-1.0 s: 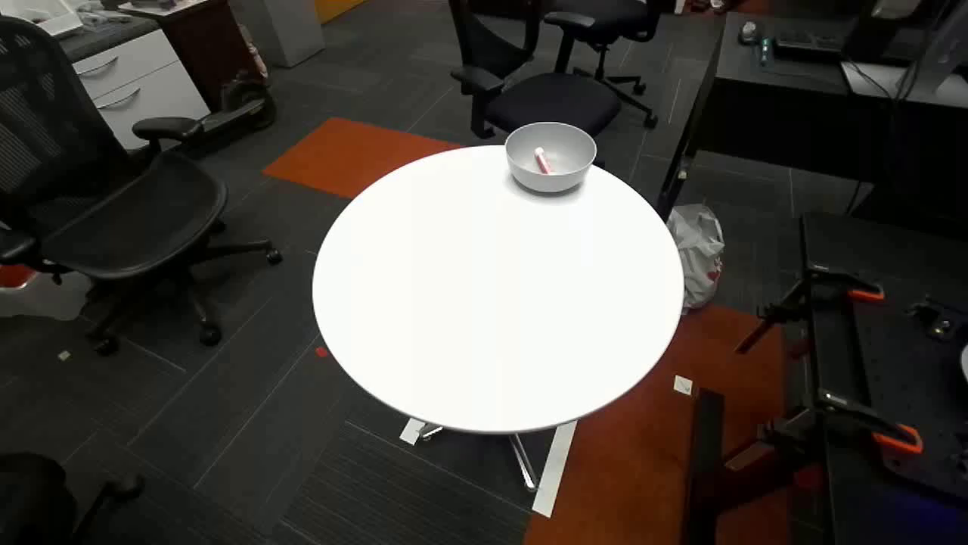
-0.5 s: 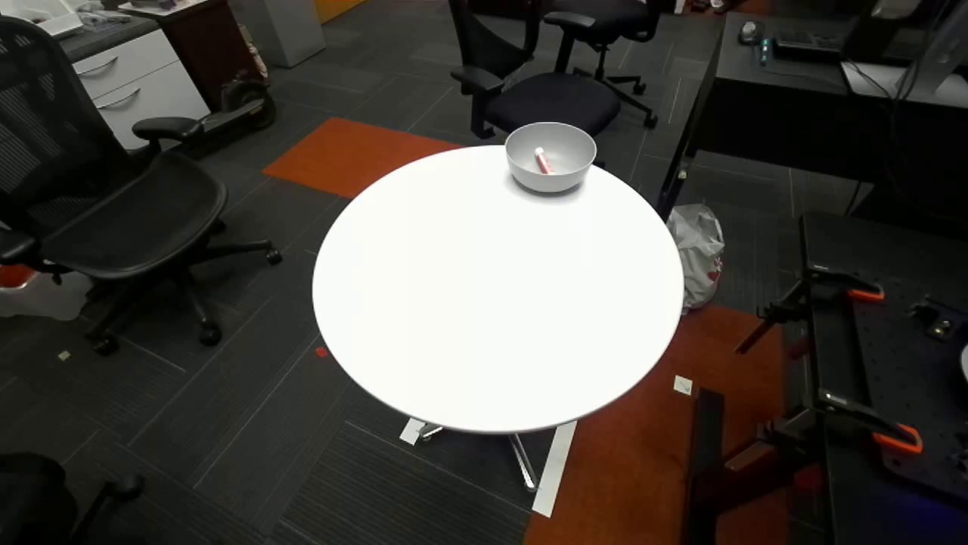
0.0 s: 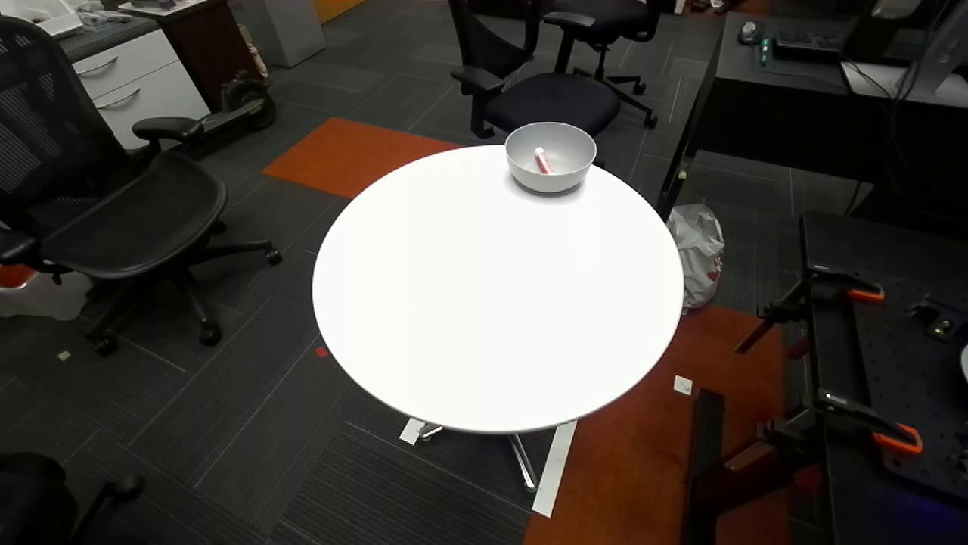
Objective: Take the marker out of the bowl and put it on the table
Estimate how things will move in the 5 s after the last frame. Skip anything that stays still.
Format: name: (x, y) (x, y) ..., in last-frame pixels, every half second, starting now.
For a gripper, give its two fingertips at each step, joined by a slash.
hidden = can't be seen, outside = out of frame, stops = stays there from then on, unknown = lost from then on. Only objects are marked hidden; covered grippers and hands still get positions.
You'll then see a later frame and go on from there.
gripper: (839, 12)/(854, 51) (807, 7)/(809, 42) outside/(691, 23) (656, 17)/(607, 31) (603, 53)/(554, 64) (582, 102)/(534, 112) (577, 117)/(532, 125) (575, 137)/(532, 146) (574, 160)/(534, 170) (556, 166)/(538, 170) (544, 157)/(536, 159)

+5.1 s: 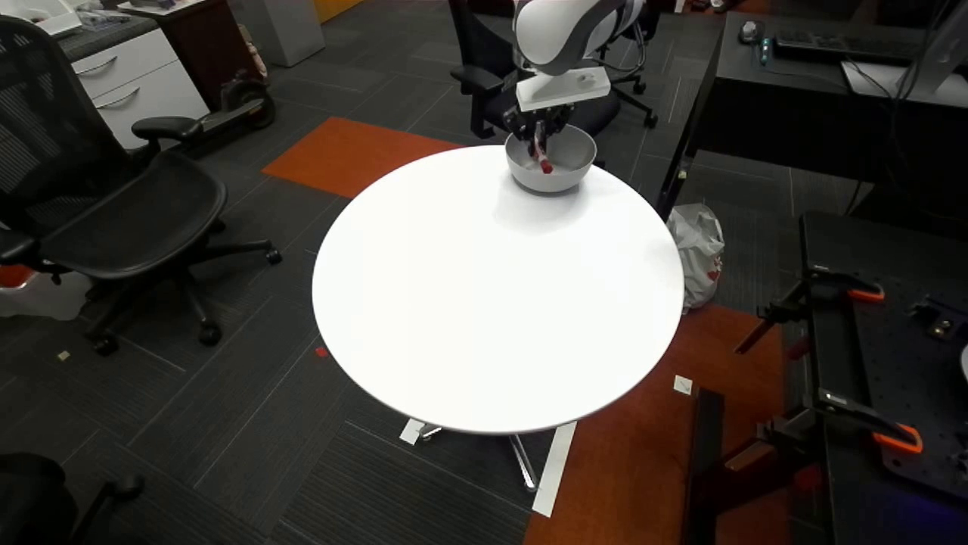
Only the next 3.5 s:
red and white marker: (540, 151) (556, 143) (574, 142) (605, 186) (635, 229) (637, 248) (629, 256) (620, 260)
gripper: (542, 151)/(533, 153) (542, 98)/(532, 100) (570, 137)/(559, 139) (622, 205)/(610, 208) (635, 223)/(624, 226) (625, 234)/(616, 238) (618, 238)/(609, 243) (620, 229)/(595, 244)

